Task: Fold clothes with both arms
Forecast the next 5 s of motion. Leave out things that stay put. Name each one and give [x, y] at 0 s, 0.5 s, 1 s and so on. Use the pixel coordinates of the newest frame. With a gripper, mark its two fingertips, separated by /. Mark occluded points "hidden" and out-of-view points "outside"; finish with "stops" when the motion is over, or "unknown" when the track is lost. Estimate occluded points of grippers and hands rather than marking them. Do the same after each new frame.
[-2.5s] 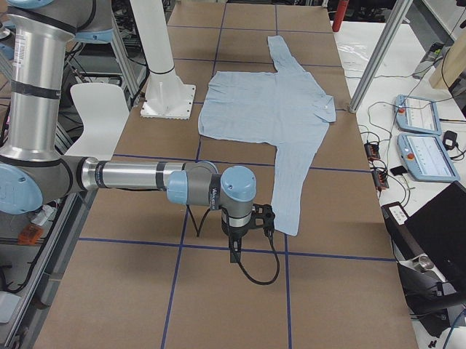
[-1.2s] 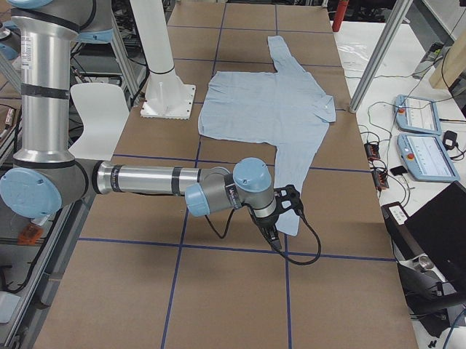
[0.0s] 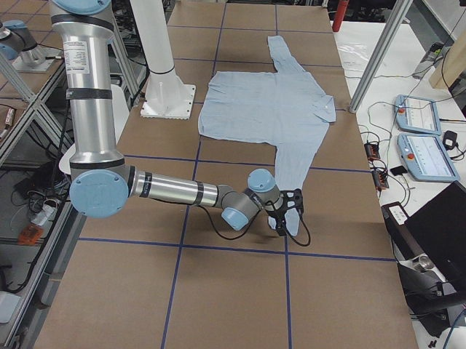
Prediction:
light blue shirt: [273, 114] [273, 114] [273, 114] [273, 113] [272, 112] [272, 109] [270, 106] stops
robot's right gripper: [284, 213]/[286, 232] [283, 216]/[283, 233] [282, 219]/[282, 234] [286, 219]/[286, 219] [306, 174]/[306, 174] [314, 119]/[314, 119] [305, 91]/[306, 92] [291, 77]/[291, 77] [282, 70]/[284, 76] [285, 71]/[287, 82] [303, 88]/[304, 100]

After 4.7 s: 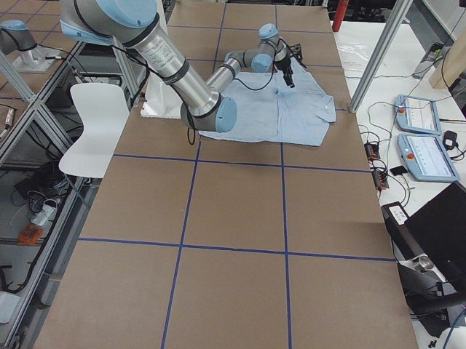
robot's left gripper: outside outside/[278, 2] [281, 15]/[278, 20] [275, 31]/[273, 35] [271, 36]/[270, 39] [271, 37]/[269, 40] [270, 37]/[269, 41] [270, 39]/[269, 41] [270, 40]/[270, 40] [272, 39]/[272, 39] [284, 40]/[284, 40]
robot's right gripper: [291, 75]/[293, 87] [305, 95]/[308, 108] [306, 126]/[312, 142] [305, 136]/[311, 153] [304, 138]/[309, 155] [302, 138]/[308, 155] stops

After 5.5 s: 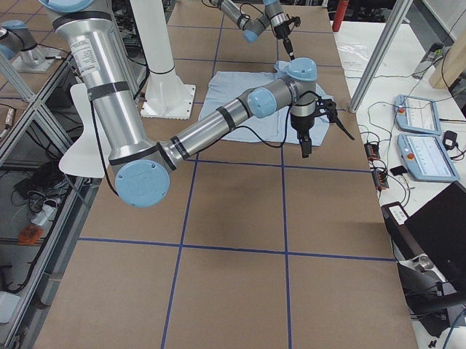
robot's left gripper: [293, 61]/[293, 61] [292, 77]/[292, 77] [280, 98]/[280, 98] [271, 103]/[270, 104] [263, 88]/[256, 90] [254, 70]/[248, 73] [240, 59]/[235, 63] [229, 64]/[226, 70] [224, 72]/[223, 75] stops
robot's right gripper: [300, 139]/[305, 157] [300, 139]/[305, 157] [300, 140]/[305, 157] [300, 139]/[305, 157] [289, 129]/[293, 146] [260, 116]/[260, 132] [233, 117]/[229, 133] [223, 119]/[219, 134] stops

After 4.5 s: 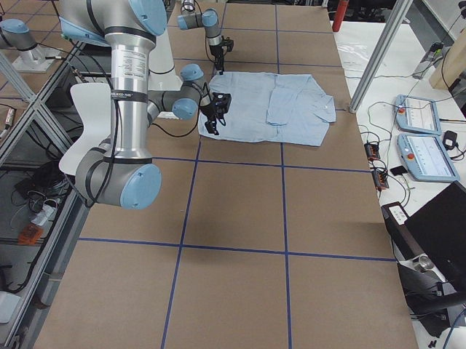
robot's right gripper: [222, 120]/[218, 134] [222, 120]/[218, 135] [222, 120]/[218, 135] [221, 121]/[217, 135] [219, 123]/[214, 138] [210, 128]/[207, 137] [205, 134]/[203, 141] [203, 134]/[201, 141] [202, 134]/[201, 140] [202, 136]/[202, 136] [203, 135]/[203, 135]

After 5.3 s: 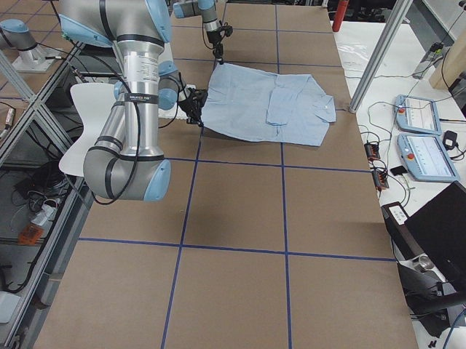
robot's left gripper: [222, 65]/[222, 65] [209, 38]/[209, 38] [223, 36]/[223, 36] [251, 38]/[251, 38] [272, 51]/[272, 51] [289, 65]/[289, 65] [288, 68]/[288, 68] [287, 67]/[287, 69] [280, 59]/[277, 66] [258, 64]/[253, 71] [250, 69]/[246, 76]
robot's right gripper: [202, 126]/[202, 126] [192, 101]/[192, 102] [207, 89]/[207, 89] [241, 87]/[241, 87] [275, 97]/[275, 97] [289, 117]/[289, 117] [285, 126]/[285, 126] [284, 127]/[283, 129] [287, 118]/[285, 128] stops

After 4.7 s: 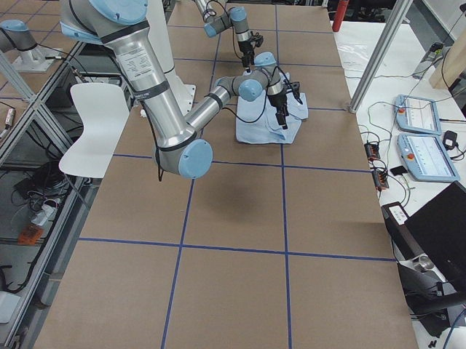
light blue shirt: [269, 108] [269, 108] [269, 108] [269, 108] [274, 97] [278, 86] [281, 78] stops
robot's left gripper: [253, 66]/[249, 73] [249, 71]/[246, 77] [247, 74]/[246, 77] [247, 74]/[247, 74] [258, 60]/[258, 60] [289, 49]/[289, 49] [313, 52]/[313, 52] [314, 47]/[311, 53] [312, 43]/[307, 53] stops
robot's right gripper: [287, 117]/[286, 129] [287, 117]/[286, 129] [287, 118]/[286, 130] [286, 118]/[285, 130] [286, 117]/[285, 129] [285, 114]/[284, 126] [282, 108]/[281, 121] [288, 94]/[284, 106] [289, 83]/[282, 95] [287, 88]/[280, 98] [285, 91]/[278, 101]

